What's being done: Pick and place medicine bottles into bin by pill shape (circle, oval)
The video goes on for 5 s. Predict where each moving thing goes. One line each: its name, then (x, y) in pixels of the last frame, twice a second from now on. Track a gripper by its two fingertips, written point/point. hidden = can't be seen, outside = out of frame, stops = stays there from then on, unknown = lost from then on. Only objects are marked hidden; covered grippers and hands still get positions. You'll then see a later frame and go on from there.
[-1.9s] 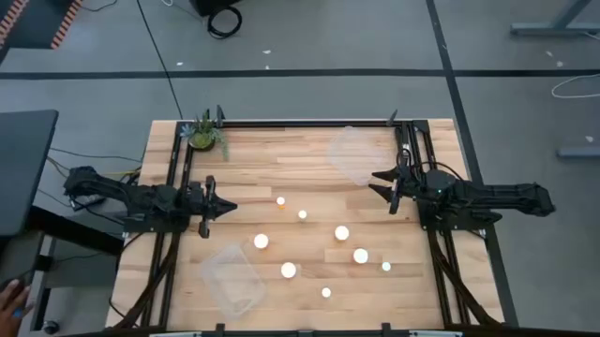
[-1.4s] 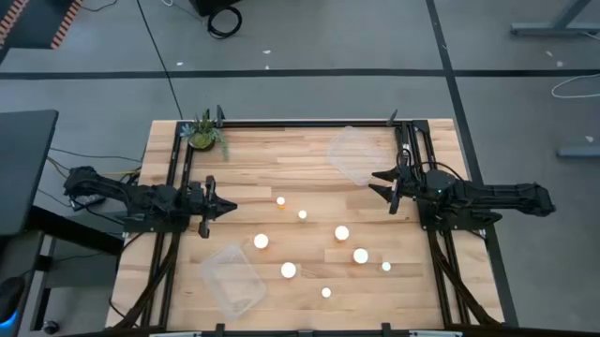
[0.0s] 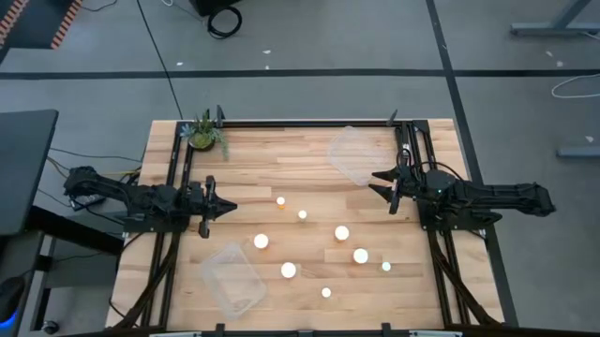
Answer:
robot's left gripper: (238, 206)/(237, 207) (238, 206)/(237, 207) (237, 190)/(237, 190) (240, 170)/(240, 171) (252, 183)/(253, 185) (260, 200)/(261, 204) (262, 214)/(266, 224) (264, 224)/(269, 238) (263, 224)/(271, 243) (263, 228)/(270, 247) (261, 231)/(267, 250)

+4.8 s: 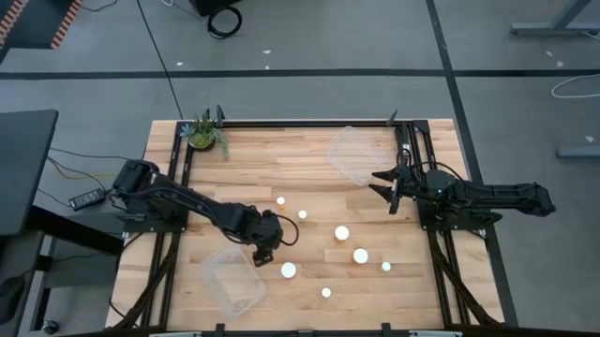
robot's left gripper: (261, 231)/(268, 250) (260, 233)/(265, 249) (261, 236)/(265, 247) (263, 247)/(268, 259) (241, 265)/(249, 276) (225, 269)/(234, 278) (220, 269)/(229, 279) (213, 269)/(223, 279) (211, 265)/(223, 277) (213, 261)/(224, 274) (222, 262)/(233, 274)

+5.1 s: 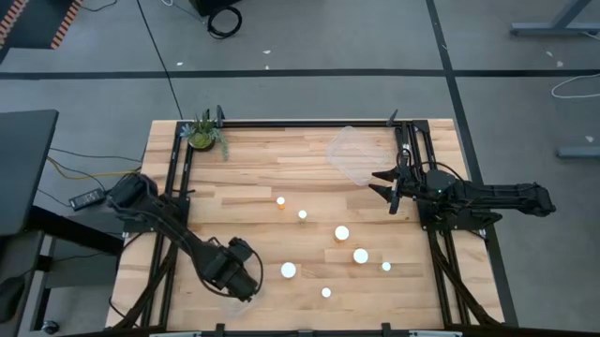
robot's left gripper: (226, 262)/(236, 274) (245, 256)/(254, 269) (259, 256)/(268, 269) (271, 258)/(279, 270) (288, 255)/(292, 269) (286, 252)/(293, 271) (286, 254)/(294, 278) (285, 259)/(292, 284) (287, 260)/(292, 283) stops

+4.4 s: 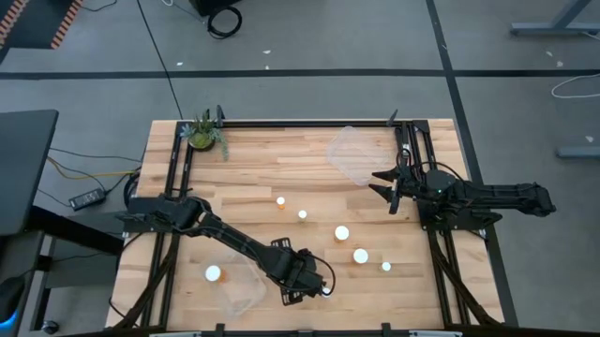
robot's left gripper: (287, 263)/(291, 280) (287, 265)/(290, 279) (272, 263)/(277, 278) (270, 263)/(275, 278) (239, 252)/(247, 265) (227, 258)/(235, 271) (237, 273)/(247, 285) (230, 293)/(241, 303) stops

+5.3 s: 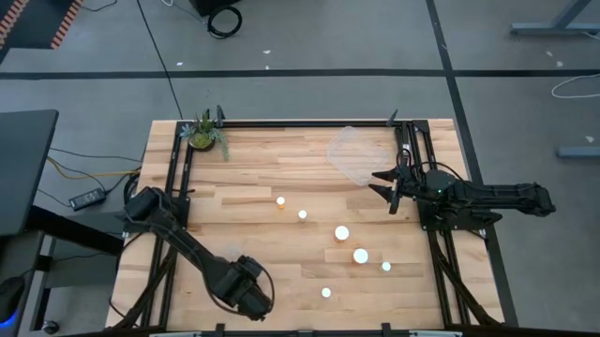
robot's left gripper: (231, 289)/(244, 301) (248, 268)/(256, 279) (261, 247)/(268, 257) (276, 214)/(276, 224) (265, 198)/(262, 206) (266, 199)/(264, 205) (268, 207)/(267, 213) (260, 208)/(260, 214) (257, 207)/(256, 213) (253, 209)/(253, 215) (252, 209)/(252, 216)
robot's right gripper: (368, 184)/(371, 174) (368, 184)/(371, 174) (368, 184)/(371, 174) (368, 184)/(371, 174) (368, 184)/(371, 174) (368, 184)/(371, 174) (368, 184)/(371, 174) (368, 180)/(371, 171) (362, 184)/(364, 176) (350, 189)/(352, 179) (328, 200)/(331, 189)

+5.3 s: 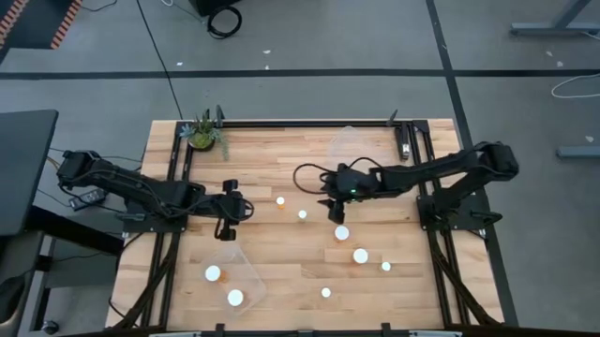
robot's left gripper: (251, 209)/(251, 215) (248, 208)/(248, 214) (239, 198)/(239, 204) stops
robot's right gripper: (318, 202)/(321, 191) (308, 210)/(309, 199) (299, 214)/(300, 202) (299, 217)/(300, 205) (296, 220)/(296, 208) (297, 222)/(297, 208) (302, 220)/(302, 207) (301, 218)/(302, 209) (303, 207)/(304, 199) (311, 180)/(313, 173) (330, 160)/(332, 153)

